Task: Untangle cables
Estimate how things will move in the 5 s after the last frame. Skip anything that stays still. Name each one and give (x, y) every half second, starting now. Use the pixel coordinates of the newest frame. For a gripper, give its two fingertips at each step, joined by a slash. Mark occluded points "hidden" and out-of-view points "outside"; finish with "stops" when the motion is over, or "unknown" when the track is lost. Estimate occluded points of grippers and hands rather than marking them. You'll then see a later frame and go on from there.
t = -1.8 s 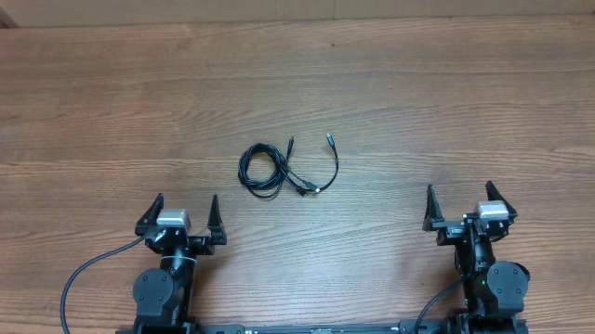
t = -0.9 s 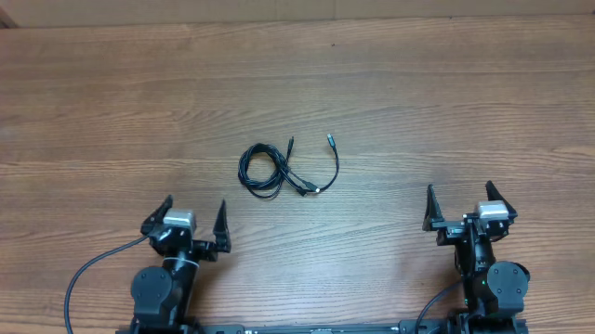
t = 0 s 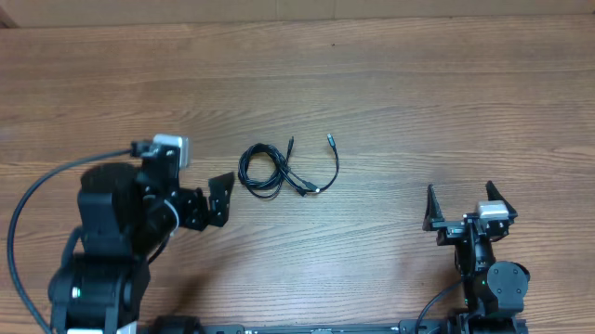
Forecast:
black cable bundle: (279, 170) (279, 170) (279, 170) (281, 172) (283, 174) (310, 188) (316, 195) (315, 199) (311, 207) (306, 218) (303, 225)
robot's left gripper: (186, 167)/(235, 175) (207, 159)/(248, 161) (221, 184)/(252, 170) (236, 198)/(256, 175) (248, 184)/(249, 183) (276, 179)/(279, 178) (270, 183)/(297, 176) (281, 193)/(299, 187) (281, 193)/(281, 193) (278, 195)/(308, 202) (280, 189)/(316, 192)

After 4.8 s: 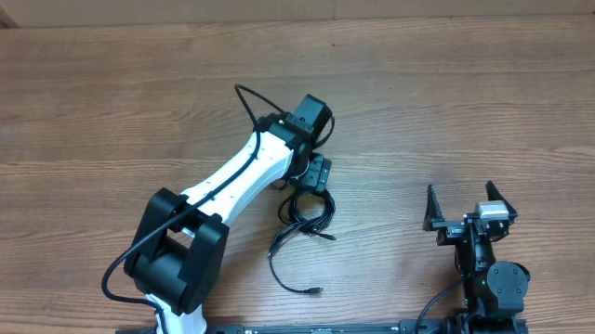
black cable bundle: (303, 225) (303, 225) (302, 218) (303, 184) (309, 173) (309, 173) (310, 172) (303, 181) (293, 196) (297, 187) (314, 168)
robot's left gripper: (282, 174)/(318, 182) (313, 200)/(344, 195) (326, 211)/(330, 210) (336, 159)/(338, 159) (336, 170)/(337, 171) (336, 170)/(337, 171) (341, 162)/(343, 163) (340, 164)/(341, 165) (323, 192)/(325, 192) (344, 185)/(345, 185) (362, 183)/(363, 184)
robot's right gripper: (432, 187)/(485, 183) (432, 187)/(485, 183) (432, 187)/(485, 183) (432, 187)/(485, 183) (432, 187)/(485, 183) (432, 187)/(485, 183) (432, 187)/(485, 183) (432, 187)/(485, 183) (426, 188)/(478, 181) (387, 219)/(409, 200) (394, 228)/(402, 203)

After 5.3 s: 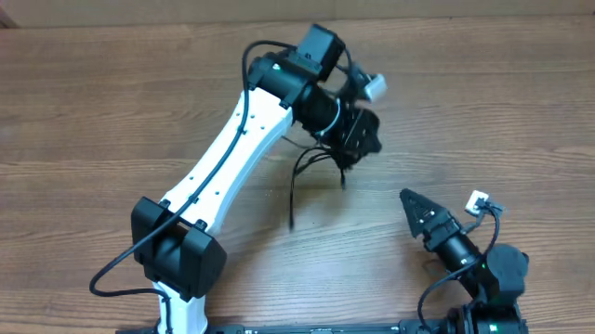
black cable bundle: (325, 160) (335, 203) (326, 188) (326, 188) (326, 188) (322, 177) (317, 163) (311, 148) (321, 146) (317, 148) (315, 145)
robot's left gripper: (377, 150)/(378, 150) (342, 166)/(346, 162) (264, 147)/(309, 135) (269, 173)/(297, 165) (281, 191)/(306, 176) (295, 191)/(303, 187) (290, 149)/(290, 149) (291, 148)/(291, 148) (303, 156)/(303, 156) (301, 162)/(301, 161) (299, 159)/(299, 159)
robot's right gripper: (403, 193)/(414, 200) (392, 201)/(404, 211) (400, 203)/(419, 220) (411, 167)/(442, 190) (399, 150)/(432, 169) (399, 148)/(432, 167) (394, 158)/(425, 178) (357, 177)/(384, 183) (320, 180)/(354, 176) (321, 177)/(347, 169) (323, 194)/(323, 194)

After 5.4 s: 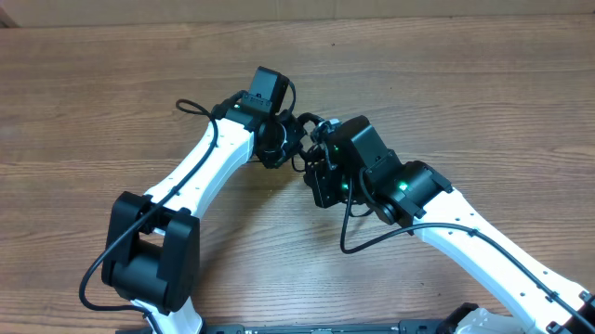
black cable bundle: (314, 144) (320, 143) (337, 146) (352, 160) (359, 157) (357, 142) (343, 145) (337, 142) (341, 128) (336, 120) (330, 146)
robot's left gripper: (298, 148)/(298, 148) (305, 149)/(306, 149) (323, 144)/(323, 144) (339, 146)/(340, 146) (348, 144)/(348, 145) (346, 131)/(346, 131) (331, 123)/(331, 122) (315, 132)/(315, 131) (317, 117)/(317, 117) (325, 115)/(325, 114) (336, 116)/(336, 116)
robot's right gripper: (309, 179)/(309, 179) (324, 168)/(324, 168) (332, 150)/(332, 150) (346, 154)/(346, 154) (364, 148)/(364, 148) (352, 135)/(373, 152) (372, 109)/(408, 137) (374, 140)/(404, 176) (347, 138)/(348, 183) (329, 126)/(324, 168) (360, 154)/(360, 169)

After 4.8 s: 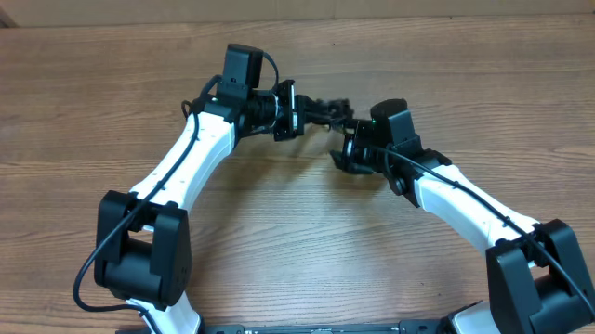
black cable bundle: (332, 114) (328, 161) (325, 160) (325, 160) (325, 160) (322, 162) (323, 155) (324, 148) (325, 142) (327, 139) (332, 133)
robot's left gripper: (330, 116)/(330, 115) (323, 105)/(323, 105) (301, 107)/(301, 107) (286, 128)/(296, 98) (290, 168)/(313, 161) (299, 175)/(305, 174) (294, 171)/(295, 170) (308, 148)/(309, 148) (309, 147)/(309, 147) (313, 147)/(313, 147) (315, 139)/(315, 139)
robot's right gripper: (337, 127)/(333, 150) (399, 152)/(401, 167) (435, 156)/(443, 174) (405, 148)/(416, 175) (403, 151)/(415, 178) (404, 156)/(417, 185) (401, 169)/(416, 200) (380, 159)/(392, 179) (343, 144)/(357, 154) (344, 143)/(354, 148) (339, 137)/(340, 138)

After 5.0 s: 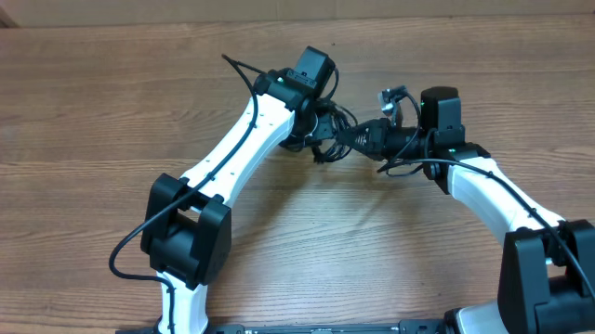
black cable bundle: (332, 133) (324, 128) (297, 121) (297, 121) (296, 121) (288, 112) (289, 107) (300, 118) (309, 130) (312, 133) (318, 138)
robot's left gripper: (315, 139)/(315, 139) (305, 130)/(314, 125) (270, 110)/(274, 107) (252, 116)/(269, 101) (270, 123)/(272, 121) (271, 112)/(271, 112) (269, 84)/(269, 84) (285, 99)/(285, 99) (292, 117)/(292, 117) (291, 123)/(291, 123) (268, 133)/(271, 129)
robot's right gripper: (339, 137)/(340, 138) (334, 145)/(334, 145) (334, 150)/(334, 150) (335, 149)/(345, 152) (336, 148)/(350, 153) (337, 149)/(352, 154) (332, 136)/(344, 155) (304, 128)/(315, 154) (316, 126)/(320, 138) (316, 135)/(316, 136) (331, 139)/(331, 139)

